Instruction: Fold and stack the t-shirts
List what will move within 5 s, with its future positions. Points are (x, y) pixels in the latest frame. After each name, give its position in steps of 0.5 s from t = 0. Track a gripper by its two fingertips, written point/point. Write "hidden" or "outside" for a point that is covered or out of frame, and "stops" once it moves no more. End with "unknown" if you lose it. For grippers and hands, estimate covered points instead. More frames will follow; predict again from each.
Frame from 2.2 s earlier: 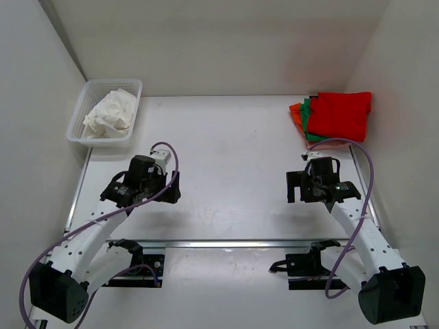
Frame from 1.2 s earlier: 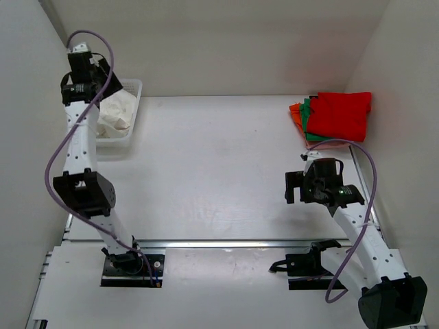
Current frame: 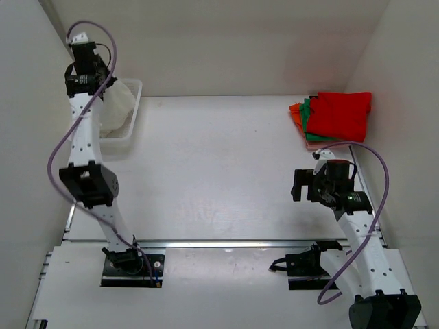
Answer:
white t-shirt: (111, 106) (161, 155) (210, 207) (209, 205) (204, 202) (215, 189) (226, 182) (224, 185) (222, 176) (225, 171) (228, 172)
robot's left gripper: (107, 79)/(107, 79) (127, 67)/(127, 67) (170, 156)/(176, 152) (167, 173)/(172, 170) (163, 181)/(171, 178) (162, 179)/(171, 175) (188, 202)/(200, 200) (199, 220)/(206, 221) (164, 148)/(164, 148) (155, 166)/(169, 164) (178, 198)/(192, 196)
robot's right gripper: (292, 191)/(318, 190) (296, 188)/(323, 188) (287, 193)/(312, 189) (239, 219)/(255, 206) (218, 256)/(222, 250) (240, 166)/(242, 165) (273, 162)/(275, 162) (272, 164)/(274, 164) (310, 155)/(312, 155) (304, 162)/(306, 162) (298, 167)/(300, 167)

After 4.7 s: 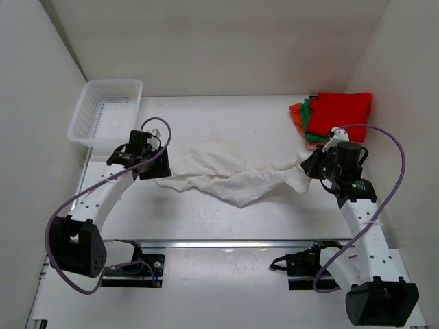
white t-shirt: (228, 172) (228, 172) (234, 169) (214, 143) (225, 161) (230, 170) (230, 170) (230, 170) (226, 157) (227, 127) (244, 135)
robot's left gripper: (157, 176)/(172, 174) (176, 191)/(190, 188) (165, 153)/(165, 153) (137, 69)/(140, 67) (174, 159)/(181, 156) (189, 178)/(196, 174) (183, 173)/(189, 170) (187, 176)/(192, 174) (192, 162)/(192, 162) (134, 56)/(134, 56) (144, 58)/(144, 58)
robot's right gripper: (302, 163)/(304, 164) (297, 166)/(298, 167) (304, 156)/(306, 156) (312, 138)/(314, 138) (301, 156)/(303, 157) (297, 161)/(298, 161) (295, 161)/(297, 161) (295, 161)/(296, 161) (296, 159)/(298, 159) (330, 102)/(332, 102) (341, 72)/(343, 72)

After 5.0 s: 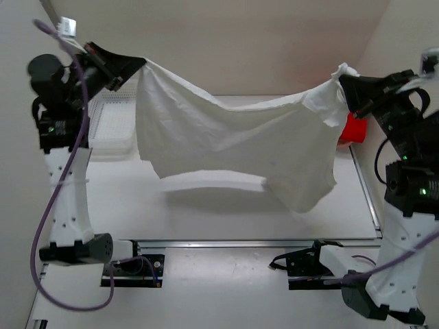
white t-shirt: (244, 135) (246, 119) (244, 68) (242, 109) (230, 93) (224, 98) (225, 153) (226, 176) (225, 157) (232, 131) (231, 173)
robot's left gripper: (144, 58)/(144, 58) (149, 53)/(149, 53) (117, 20)/(117, 20) (130, 37)/(130, 37) (132, 40)/(132, 40) (140, 67)/(140, 67) (167, 192)/(167, 192) (161, 204)/(161, 204) (145, 150)/(145, 150) (148, 134)/(148, 134) (162, 192)/(162, 192)
robot's right gripper: (340, 72)/(343, 72) (319, 48)/(321, 49) (362, 33)/(364, 33) (329, 28)/(331, 28) (294, 48)/(295, 49) (300, 76)/(302, 77) (279, 189)/(281, 189) (282, 206)/(284, 206) (288, 129)/(290, 129) (300, 138)/(303, 139) (283, 196)/(302, 199)

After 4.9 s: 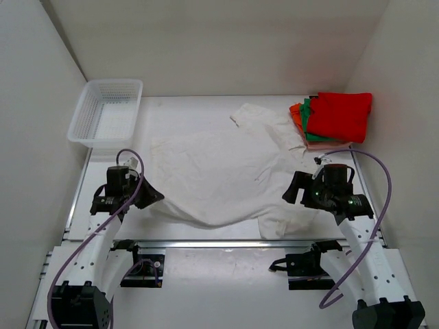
white t-shirt: (231, 173) (231, 175) (229, 165) (228, 163) (228, 163) (228, 164) (228, 164) (229, 157) (230, 137) (239, 144) (219, 123)
robot's left gripper: (163, 196)/(163, 196) (163, 190)/(163, 190) (158, 176)/(158, 176) (157, 171)/(157, 171) (157, 171)/(157, 171) (159, 173)/(159, 173) (159, 173)/(159, 173) (159, 174)/(159, 174) (137, 105)/(137, 105) (116, 51)/(116, 51) (140, 79)/(140, 79)
robot's right gripper: (283, 197)/(304, 201) (278, 210)/(294, 214) (257, 177)/(273, 178) (277, 171)/(289, 171) (279, 200)/(281, 201) (282, 202)/(291, 205) (281, 202)/(292, 206) (282, 199)/(284, 200) (314, 125)/(315, 125) (370, 65)/(373, 64) (295, 57)/(296, 56)

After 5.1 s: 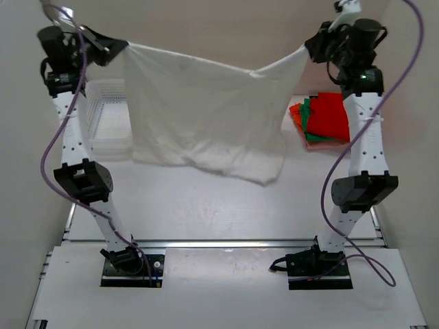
white t-shirt: (211, 113) (223, 92) (230, 95) (237, 100) (243, 112) (227, 129) (220, 70) (229, 118) (230, 161) (199, 127) (245, 123)
robot's left gripper: (124, 41)/(124, 41) (130, 92)/(130, 92) (147, 168)/(147, 168) (112, 66)/(112, 66) (105, 44)/(105, 44) (126, 72)/(126, 72) (99, 40)/(99, 40) (131, 112)/(131, 112) (147, 152)/(147, 152) (118, 75)/(118, 75) (105, 69)/(105, 69)
robot's right gripper: (307, 41)/(309, 41) (318, 70)/(320, 69) (318, 156)/(319, 156) (366, 55)/(369, 55) (394, 39)/(397, 40) (322, 48)/(324, 48) (365, 24)/(367, 24) (339, 99)/(341, 99) (322, 133)/(324, 133) (296, 84)/(298, 84) (396, 79)/(399, 78)

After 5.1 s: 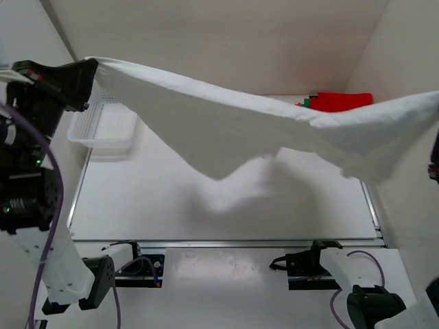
white t-shirt: (257, 123) (229, 164) (214, 108) (220, 95) (229, 171) (229, 168) (230, 144) (225, 129) (210, 147) (219, 108) (216, 80)
robot's left gripper: (94, 56)/(94, 56) (122, 70)/(122, 70) (99, 39)/(99, 39) (131, 112)/(131, 112) (149, 177)/(149, 177) (148, 152)/(148, 152) (130, 120)/(130, 120) (81, 64)/(81, 64) (74, 66)/(74, 66) (122, 28)/(122, 28) (127, 59)/(127, 59)
robot's right gripper: outside (334, 42)/(336, 42) (344, 25)/(346, 26) (335, 93)/(337, 93) (310, 165)/(312, 166) (296, 128)/(297, 128) (341, 102)/(343, 102) (391, 58)/(394, 58) (350, 31)/(352, 31) (332, 13)/(334, 13) (349, 42)/(351, 42)

